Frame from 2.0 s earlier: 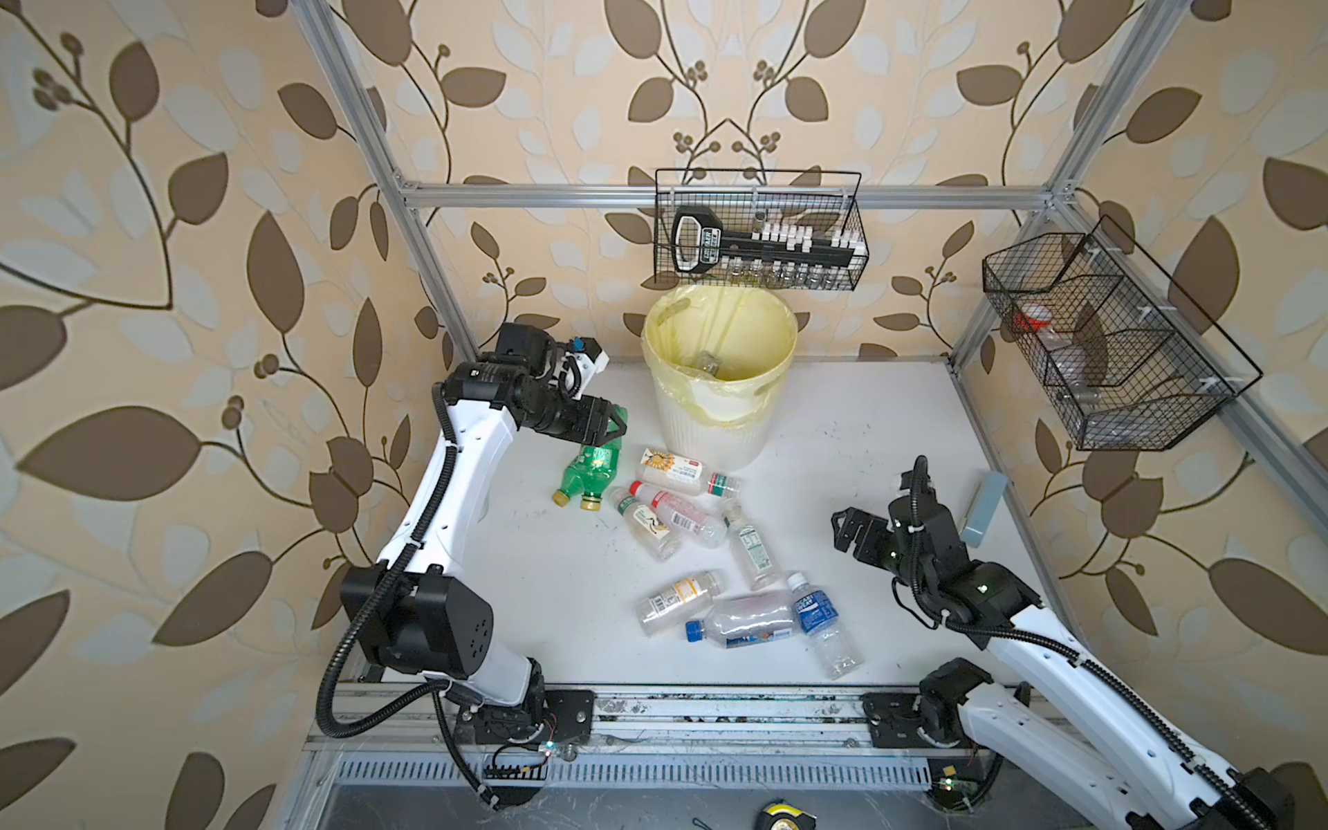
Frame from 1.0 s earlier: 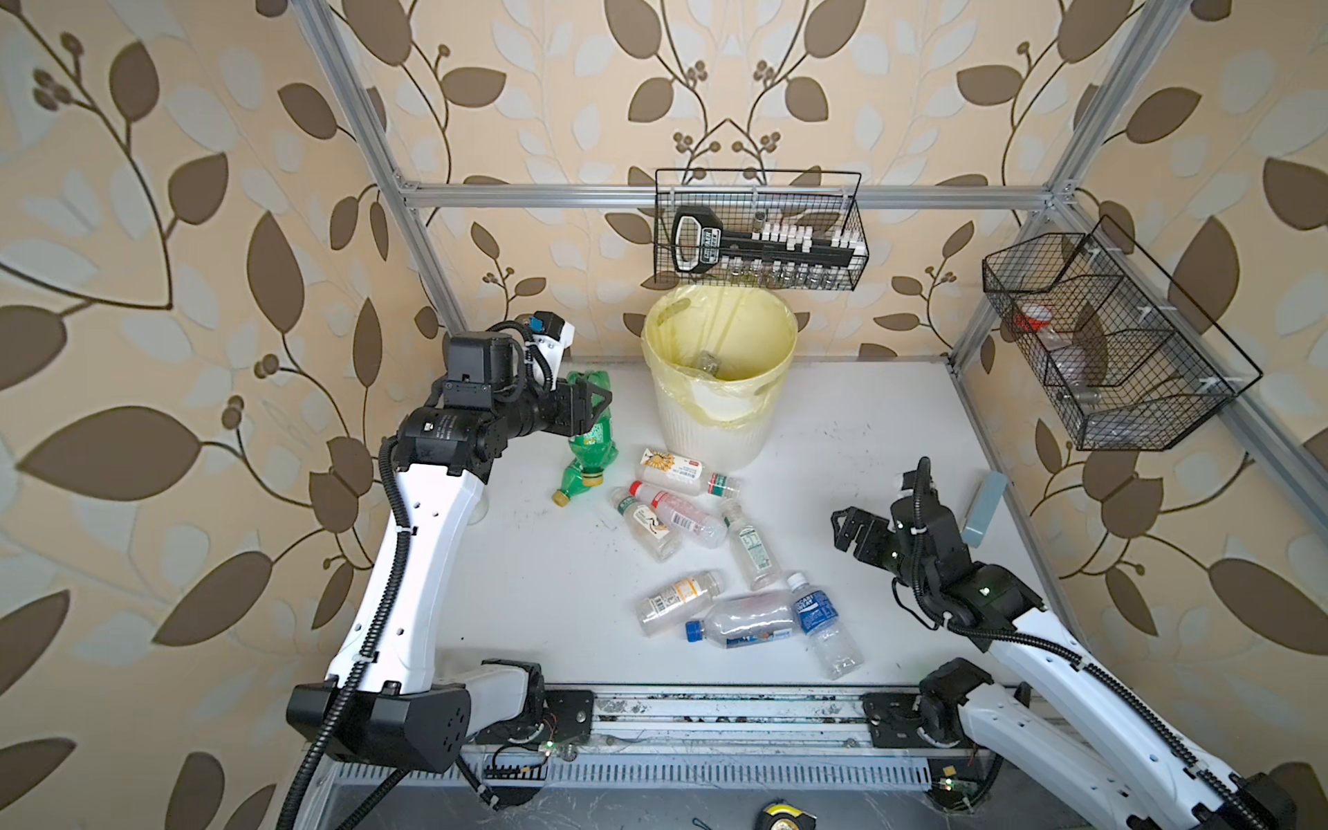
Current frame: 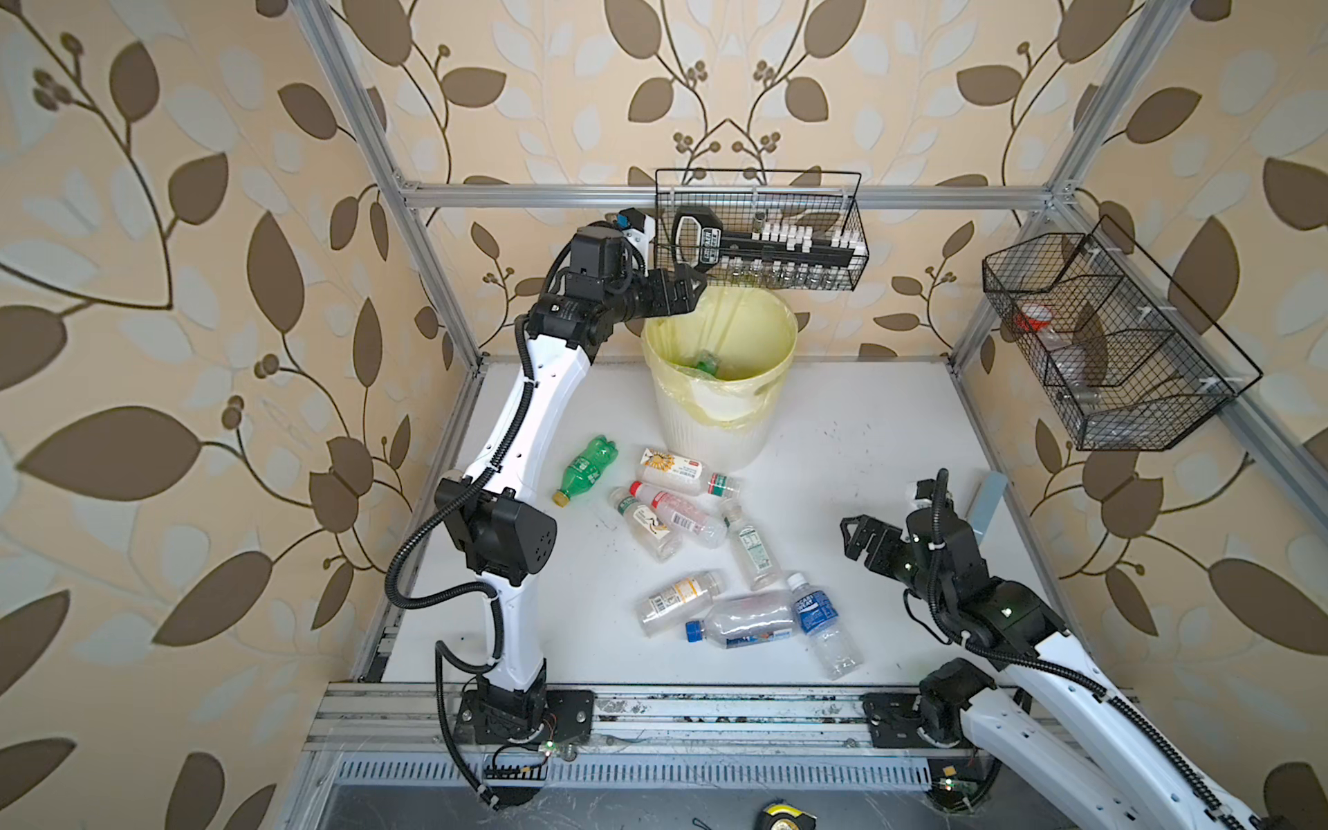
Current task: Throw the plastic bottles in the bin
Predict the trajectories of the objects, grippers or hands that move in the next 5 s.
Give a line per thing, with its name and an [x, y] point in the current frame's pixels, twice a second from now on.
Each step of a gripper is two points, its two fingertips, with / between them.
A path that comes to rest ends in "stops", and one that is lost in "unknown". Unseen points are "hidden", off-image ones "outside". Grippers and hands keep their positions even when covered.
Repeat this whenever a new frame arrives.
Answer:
blue-label bottle with white cap: [824, 627] [824, 627] [824, 627] [824, 627] [824, 627] [824, 627] [824, 627] [825, 624] [828, 621] [830, 614] [834, 581]
robot's left gripper: [654, 284]/[701, 278] [603, 326]/[658, 337] [600, 412]/[650, 429] [599, 455]/[645, 477] [596, 470]/[641, 493] [589, 473]/[634, 493] [583, 473]/[628, 492] [564, 474]/[610, 485] stops
robot's right gripper: [843, 523]/[893, 542] [837, 531]/[888, 548] [834, 534]/[885, 549] [829, 546]/[880, 558] [831, 565]/[883, 577] [823, 583]/[876, 592] [809, 603]/[864, 606] [807, 620]/[861, 623] [811, 625]/[854, 630] [816, 620]/[846, 625] [816, 582]/[843, 590]

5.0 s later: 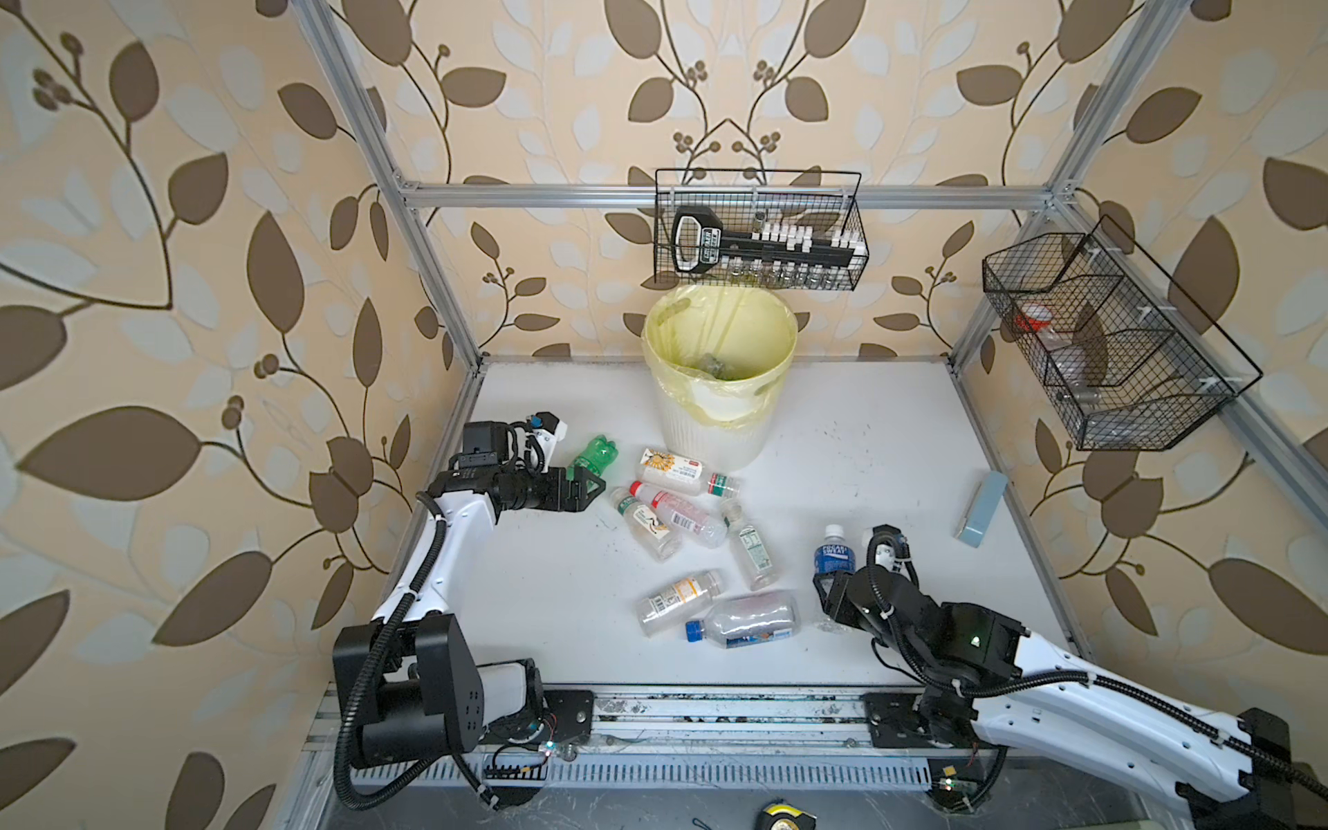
blue-label bottle with white cap: [834, 579] [838, 525] [832, 479] [825, 429] [791, 357] [766, 305] hidden hidden hidden hidden hidden
robot's left gripper: [562, 482]/[603, 485] [563, 482]/[603, 487] [562, 485]/[602, 490] [561, 482]/[601, 490] [557, 485]/[596, 489] [553, 484]/[592, 484] [552, 482]/[592, 483] [552, 483]/[591, 485] [548, 467]/[588, 475] [549, 474]/[590, 485] [588, 497]/[625, 524]
robot's right gripper: [817, 579]/[843, 588] [821, 526]/[846, 534] [814, 483]/[838, 488] [820, 447]/[844, 451] [811, 428]/[834, 432] [727, 284]/[772, 297] [766, 353]/[809, 361] [785, 420]/[824, 430] [810, 484]/[850, 497] [814, 511]/[854, 525] [811, 527]/[853, 542]

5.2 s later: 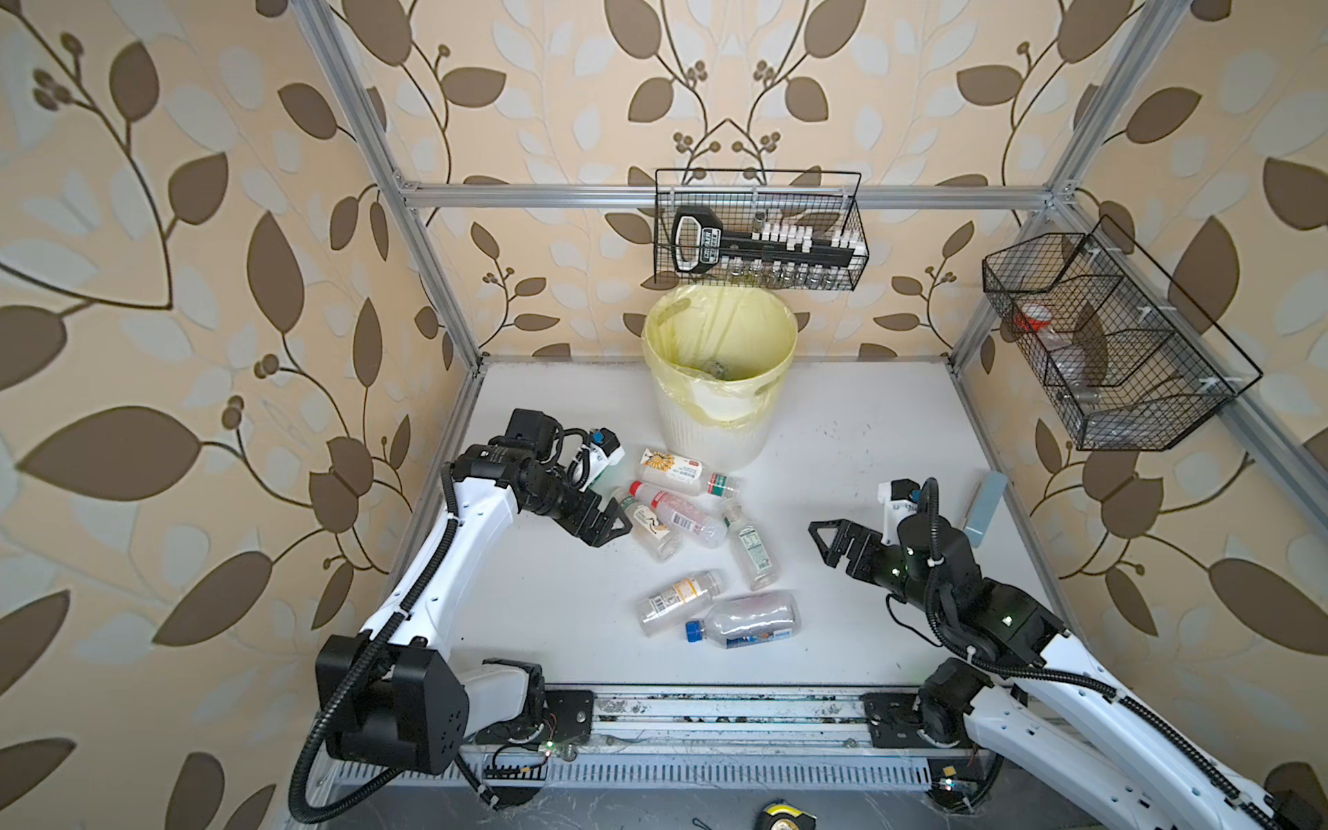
clear bottle with orange and white label: [678, 600] [678, 600] [678, 600] [679, 599] [681, 599] [683, 598] [682, 593] [678, 591] [667, 559] [654, 524] [647, 493]
robot's left gripper: [592, 501]/[628, 528] [584, 507]/[623, 533] [596, 515]/[630, 545] [629, 552]/[654, 594] [649, 569]/[671, 615] [649, 576]/[670, 623] [651, 586]/[665, 617] [652, 590]/[663, 619] [650, 572]/[662, 602] [633, 529]/[649, 556] [622, 504]/[642, 527]
robot's right gripper: [811, 527]/[854, 542] [812, 536]/[855, 551] [824, 541]/[868, 557] stops

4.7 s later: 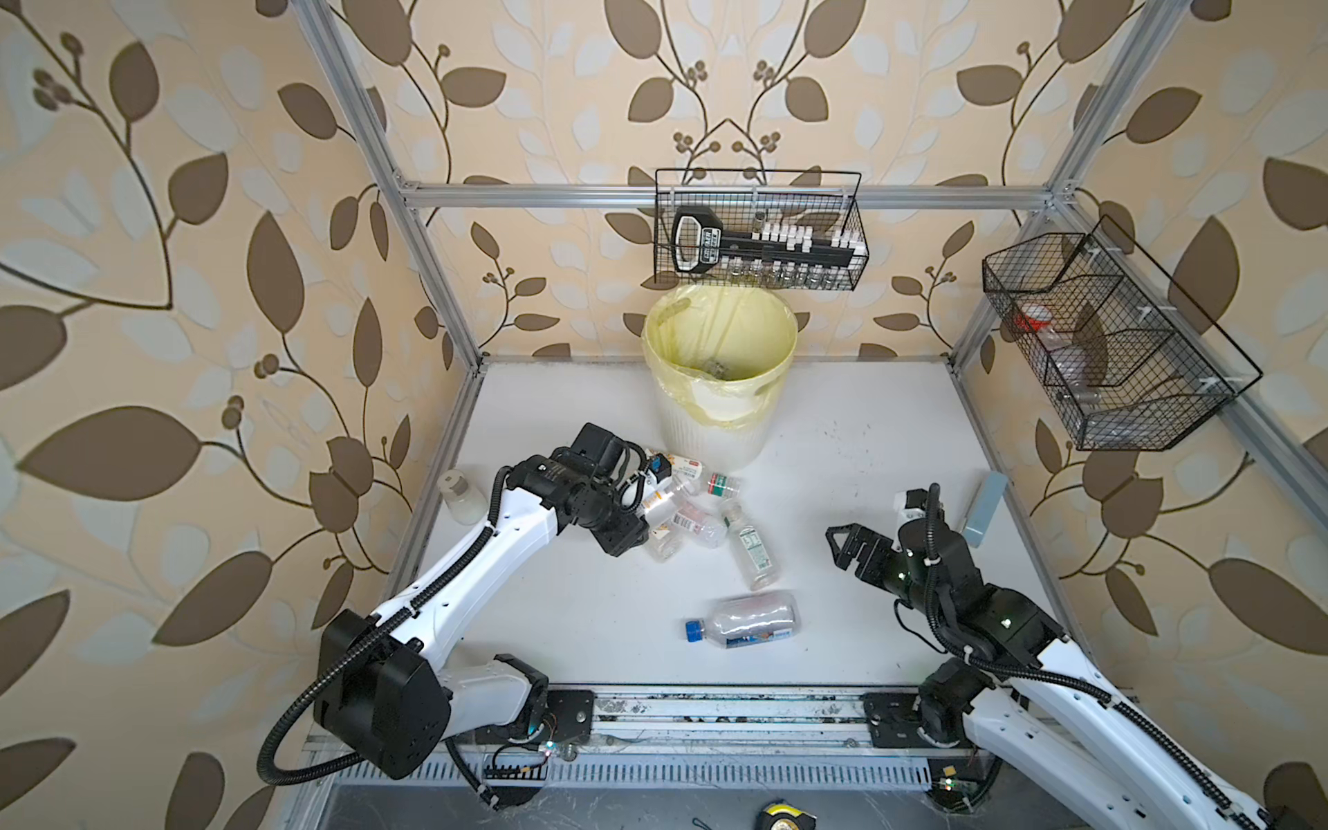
clear bottle with orange and white label: [650, 513] [646, 479] [618, 450] [592, 444] [586, 417] [666, 318] [740, 356] [754, 359] stops
robot's left gripper: [626, 514]/[644, 539] [619, 493]/[640, 515] [594, 463]/[619, 481] [570, 464]/[597, 478] [564, 464]/[591, 475] [646, 333]/[674, 349] [639, 322]/[688, 342] [603, 347]/[658, 372] [590, 416]/[642, 444] [592, 468]/[638, 500] [593, 496]/[635, 528]
robot's right gripper: [829, 532]/[874, 553] [827, 532]/[871, 552] [821, 534]/[866, 553] [817, 534]/[862, 551] [817, 534]/[862, 551] [817, 534]/[862, 551] [824, 534]/[870, 551] [821, 534]/[867, 550] [810, 551]/[857, 565] [802, 573]/[849, 594] [789, 582]/[832, 614]

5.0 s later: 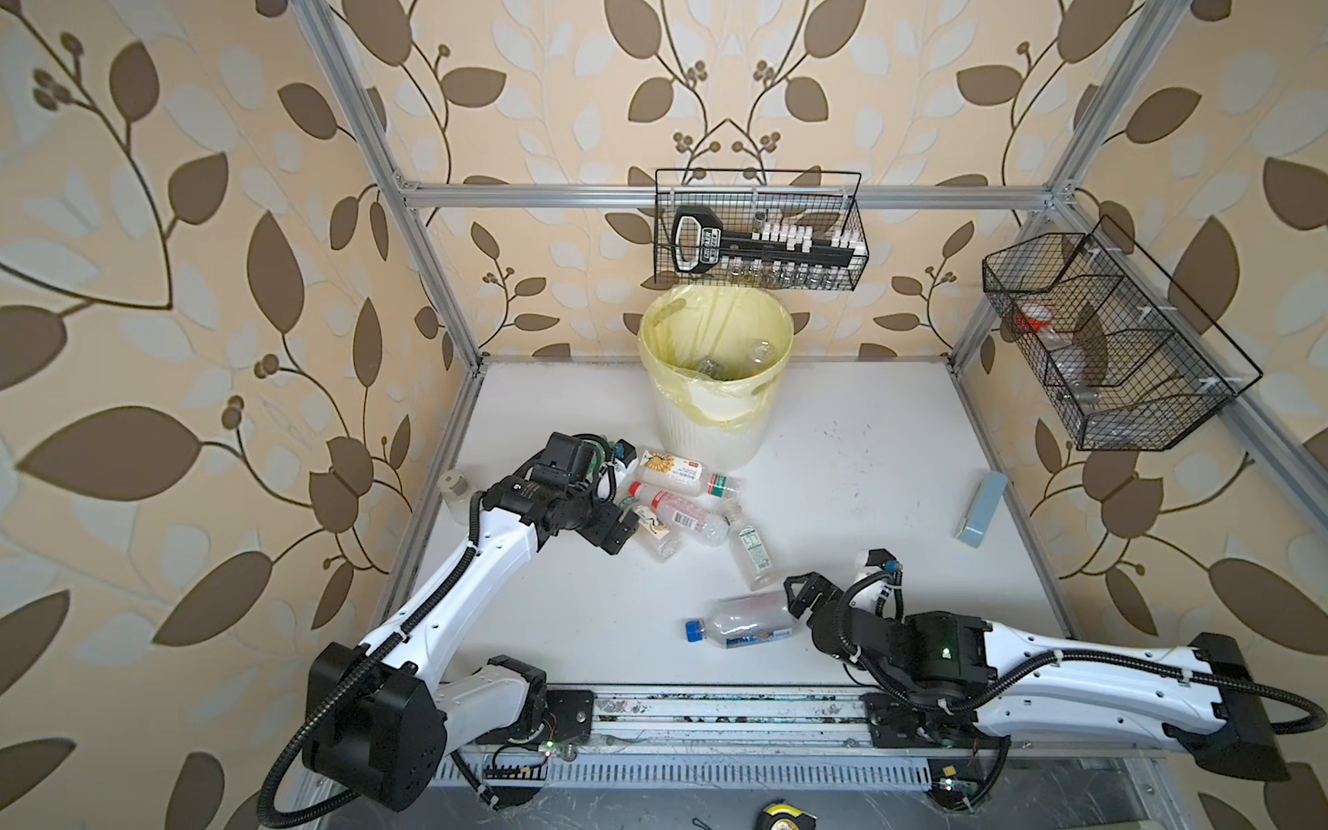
clear bottle with blue cap: [747, 620] [747, 620] [747, 620] [746, 620] [745, 627] [728, 629] [728, 638] [751, 634] [814, 590] [858, 515] [856, 443]
robot's left gripper: [591, 495]/[633, 527] [572, 492]/[618, 517] [567, 494]/[613, 516] [567, 494]/[613, 516] [566, 497]/[611, 517] [564, 498]/[609, 517] [564, 499]/[609, 518] stops
robot's right gripper: [789, 582]/[831, 614] [769, 588]/[806, 624] [760, 609]/[806, 640] [753, 612]/[798, 647] [727, 603]/[765, 644] [708, 613]/[729, 639] [714, 634]/[735, 655] [736, 629]/[756, 648] [799, 584]/[816, 605] [847, 509]/[868, 529] [840, 439]/[861, 454]

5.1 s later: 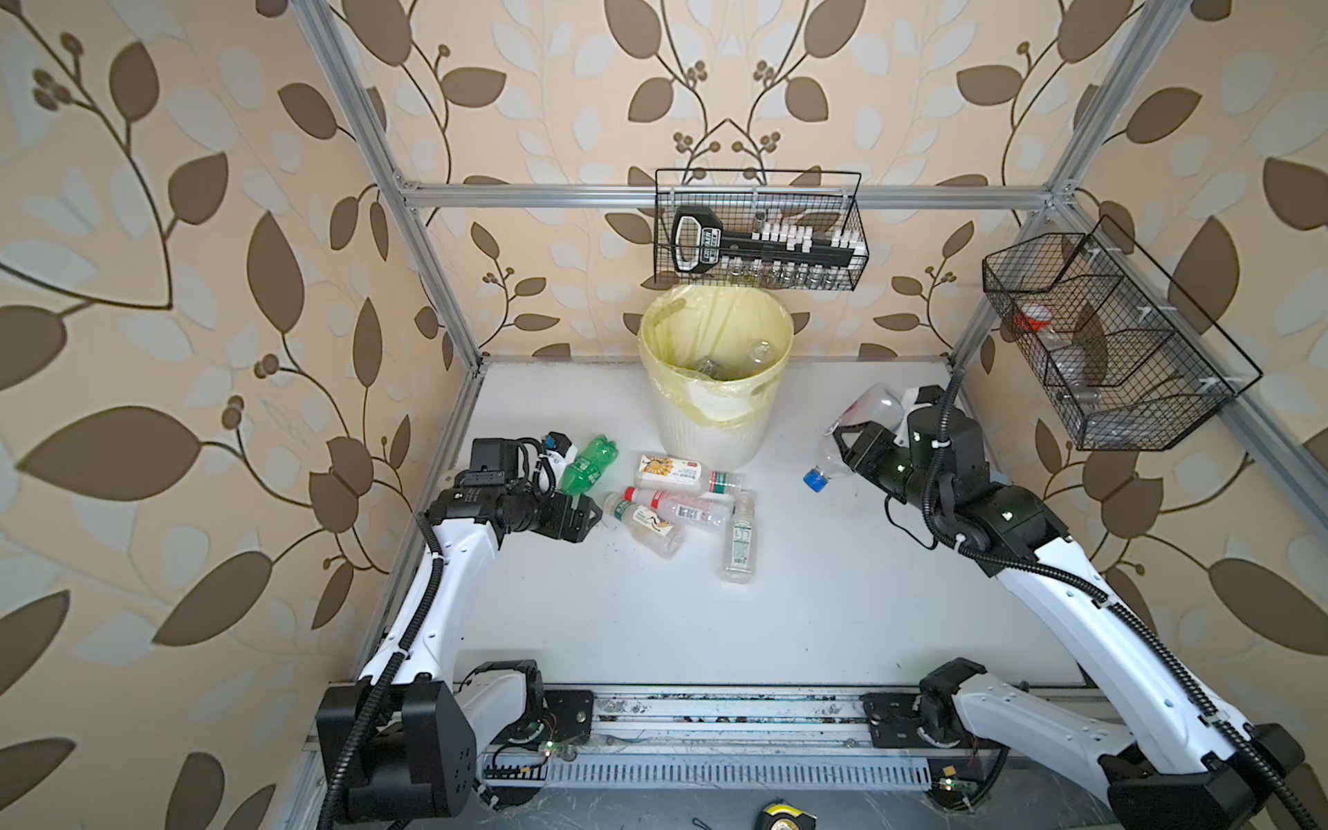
clear bottle with blue cap: [855, 434] [859, 403] [808, 348] [742, 290] [716, 369] stops
robot's left gripper: [554, 501]/[599, 515] [552, 500]/[598, 514] [550, 501]/[596, 515] [546, 504]/[592, 515] [546, 505]/[592, 516] [544, 505]/[590, 515] [545, 487]/[590, 498] [546, 462]/[588, 475] [552, 456]/[590, 466] stops
robot's right gripper: [838, 432]/[859, 447] [838, 402]/[856, 416] [790, 348]/[809, 362] [718, 252]/[764, 278] [778, 309]/[825, 331] [786, 412]/[833, 427] [811, 464]/[856, 481] [808, 502]/[855, 517] stops

